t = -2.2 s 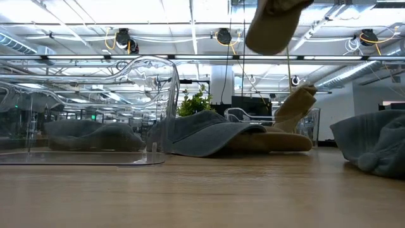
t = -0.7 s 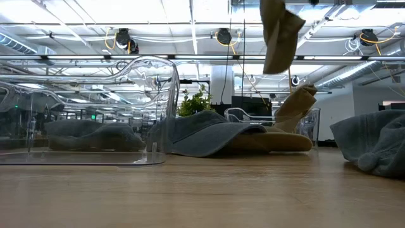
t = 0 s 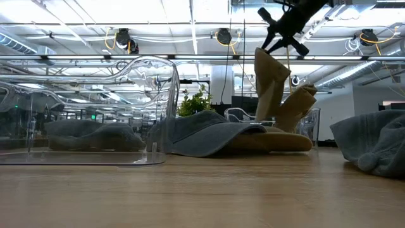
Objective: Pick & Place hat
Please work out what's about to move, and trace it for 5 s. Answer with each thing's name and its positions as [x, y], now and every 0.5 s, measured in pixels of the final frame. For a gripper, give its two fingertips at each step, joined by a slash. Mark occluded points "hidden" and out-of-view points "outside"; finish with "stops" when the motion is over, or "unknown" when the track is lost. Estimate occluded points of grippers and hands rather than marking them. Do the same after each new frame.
tan baseball cap: [271, 86] [273, 94] [274, 101] [276, 108] [276, 110] [276, 110] [277, 112] [281, 114] stops
tan baseball cap: [293, 113] [294, 114] [295, 114] [296, 114] [297, 115] [297, 115] [298, 115] [301, 116] stops
right black robot gripper: [261, 51]/[263, 54] [265, 55]/[269, 60] [269, 55]/[273, 63] [273, 56]/[277, 66] [265, 62]/[269, 70] [251, 72]/[253, 76] [253, 86]/[255, 88] [269, 93]/[272, 95] [270, 70]/[273, 72] [269, 42]/[275, 48] [264, 21]/[272, 38]

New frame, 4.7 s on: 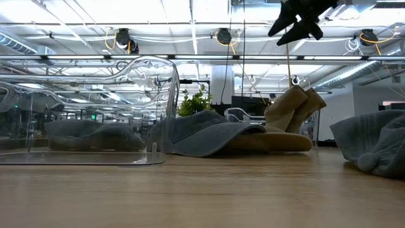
tan baseball cap: [263, 139] [263, 139] [263, 139] [263, 139] [263, 139] [263, 139] [263, 139] [262, 139] [258, 136] [261, 131] [266, 115]
right black robot gripper: [268, 35]/[277, 44] [261, 11]/[269, 34] [262, 6]/[273, 28] [271, 34]/[285, 58] [280, 63]/[296, 87] [283, 88]/[302, 110] [285, 111]/[306, 131] [287, 131]/[307, 147] [290, 135]/[296, 142] [298, 125]/[301, 130] [302, 104]/[306, 108]

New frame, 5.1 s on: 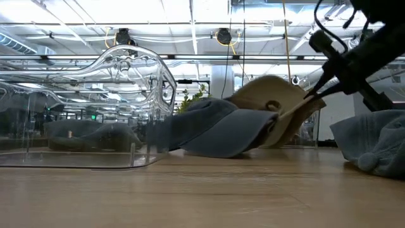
tan baseball cap: [267, 111] [256, 66] [246, 22] [228, 7] [217, 1] hidden hidden hidden hidden hidden hidden
gray baseball cap: [211, 129] [215, 133] [220, 138] stops
right black robot gripper: [303, 99]/[307, 103] [294, 50]/[297, 54] [285, 1]/[288, 6] outside outside outside outside outside outside outside outside

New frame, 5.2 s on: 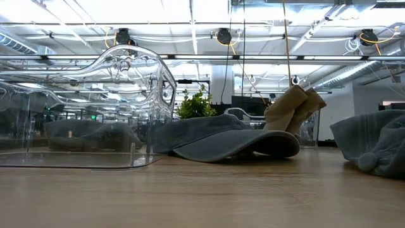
tan baseball cap: hidden hidden hidden hidden [148, 4] [161, 7] [174, 10] [187, 10] [198, 12] [212, 14] [228, 16]

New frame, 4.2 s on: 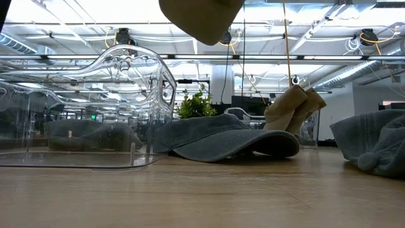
tan baseball cap: [202, 13] [219, 15] [235, 17] [251, 19] [256, 19] [256, 46] [256, 74] [256, 95] [258, 107] [261, 111] [262, 111]
right black robot gripper: outside outside outside outside outside outside outside [246, 68]/[249, 69] [251, 83]/[255, 84] [266, 86]/[270, 87] [268, 85]/[277, 86]

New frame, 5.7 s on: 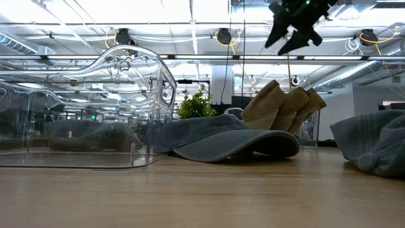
gray baseball cap: [375, 143] [375, 143] [375, 143] [375, 143] [375, 143] [375, 143] [375, 143] [375, 143] [375, 143] [373, 141] [369, 136]
right black robot gripper: [265, 47]/[278, 54] outside outside outside outside outside outside [359, 62]/[382, 84] [364, 94]/[382, 113] [367, 122]/[371, 124] [362, 120]/[366, 122]

